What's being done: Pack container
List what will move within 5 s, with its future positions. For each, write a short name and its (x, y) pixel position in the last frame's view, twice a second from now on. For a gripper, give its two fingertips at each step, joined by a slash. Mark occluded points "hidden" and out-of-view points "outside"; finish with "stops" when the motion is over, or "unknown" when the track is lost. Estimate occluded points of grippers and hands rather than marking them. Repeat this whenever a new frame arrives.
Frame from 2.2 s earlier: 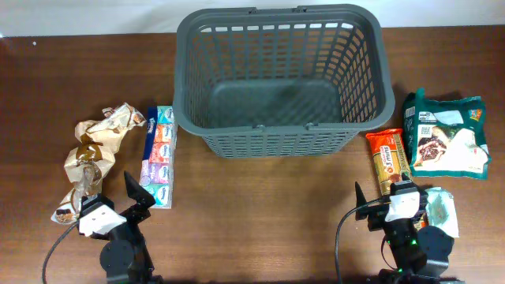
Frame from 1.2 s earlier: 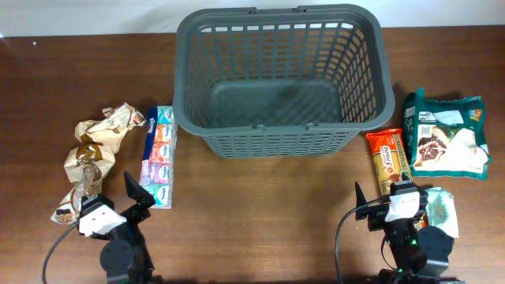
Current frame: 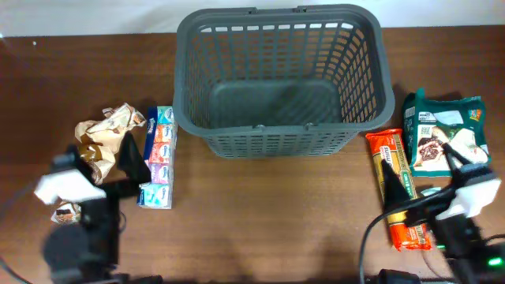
robot's left gripper: (80, 145)/(128, 133) (55, 126)/(114, 114) (100, 162)/(145, 151) (100, 156)/(144, 144) (97, 157)/(140, 143) (96, 154)/(139, 140) (100, 155)/(142, 141) stops
robot's right gripper: (385, 159)/(440, 144) (417, 160)/(484, 144) (406, 186)/(466, 179) (380, 193)/(425, 199) (373, 172)/(413, 184) (384, 178)/(427, 178) (380, 164)/(419, 161) (378, 151)/(416, 148) (374, 171)/(410, 168) (369, 185)/(404, 182) (371, 185)/(406, 180)

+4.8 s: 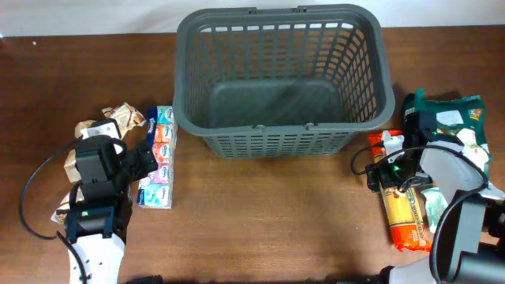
orange spaghetti pack: (399, 190) (400, 186) (400, 185) (400, 184) (400, 182) (400, 180) (401, 177) (412, 128) (427, 68) (363, 54) (298, 81)
robot's right gripper: (370, 186)/(405, 181) (372, 182)/(408, 177) (383, 174)/(420, 169) (383, 172)/(419, 169) (377, 170)/(413, 165) (374, 175)/(409, 171) (391, 164)/(394, 163) (400, 131)/(403, 131) (465, 26)/(470, 26) (319, 16)/(323, 12) (293, 70)/(304, 57)

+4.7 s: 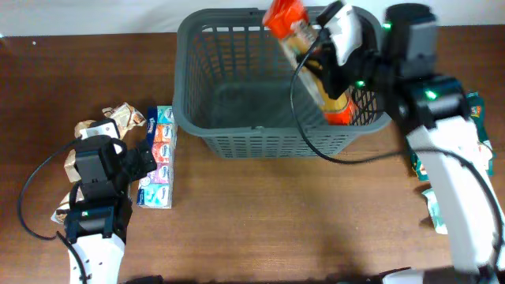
orange spaghetti pack: (309, 62) (288, 98) (277, 117) stops
robot's right gripper: (301, 57)/(303, 54) (285, 76)/(312, 42) outside outside (480, 121)/outside (452, 125)/(490, 121) (467, 120)/outside (464, 118)/(503, 123) (455, 114)/(490, 120) (444, 109)/(474, 121) (446, 114)/(477, 127)

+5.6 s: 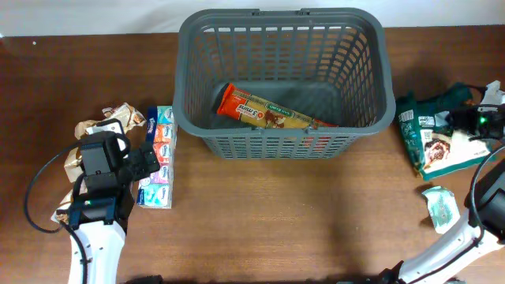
dark green food pouch: (444, 132) (445, 133) (458, 125) (452, 85) (441, 38) (383, 30) (299, 79) (286, 104) stops
robot's right gripper: (449, 120)/(464, 127) (456, 125)/(456, 125) (466, 114)/(466, 114) outside outside outside (280, 43)/(313, 24) (362, 30)/(417, 18) outside outside (444, 182)/(448, 219)

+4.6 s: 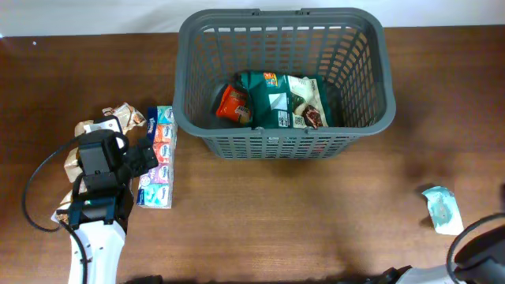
small mint green packet: (443, 211) (441, 206) (439, 202) (439, 187) (438, 171) (437, 169) (435, 167) (434, 166) (434, 166) (434, 166) (440, 154)
robot's right gripper: outside (442, 178)/(442, 214) (446, 170)/(445, 207) (428, 169)/(461, 193) (415, 165)/(450, 176) (427, 157)/(461, 174) (446, 173)/(469, 207) (450, 162)/(449, 199) (454, 152)/(448, 187) (441, 148)/(438, 183) (441, 157)/(440, 187)

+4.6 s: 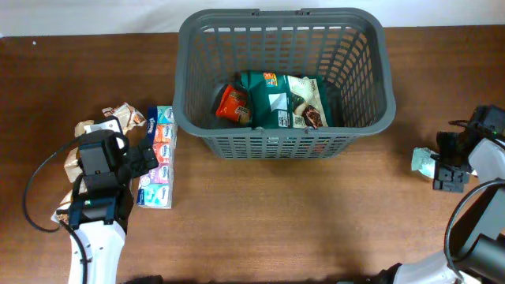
small mint green packet: (434, 166) (442, 151) (450, 136) (458, 121) (382, 88) (318, 64) (301, 74) stops
crumpled beige and brown bag: (84, 182) (84, 182) (84, 182) (84, 182) (84, 182) (84, 182) (84, 182) (84, 182) (84, 182) (94, 186) (77, 163)
robot's left gripper: (104, 156)/(144, 143) (107, 155)/(147, 143) (108, 156)/(148, 144) (108, 156)/(148, 144) (108, 156)/(148, 144) (108, 156)/(148, 144) (92, 159)/(133, 143) (46, 205)/(78, 177) (59, 178)/(98, 169) (81, 190)/(110, 183) (92, 180)/(95, 179)
robot's right gripper: (442, 149)/(439, 184) (440, 159)/(438, 189) (439, 173)/(439, 175) (472, 110)/(473, 112) outside (291, 70)/(320, 59) (312, 37)/(355, 19) (381, 35)/(440, 26) (381, 40)/(440, 31) (381, 48)/(439, 39) (382, 50)/(440, 41)

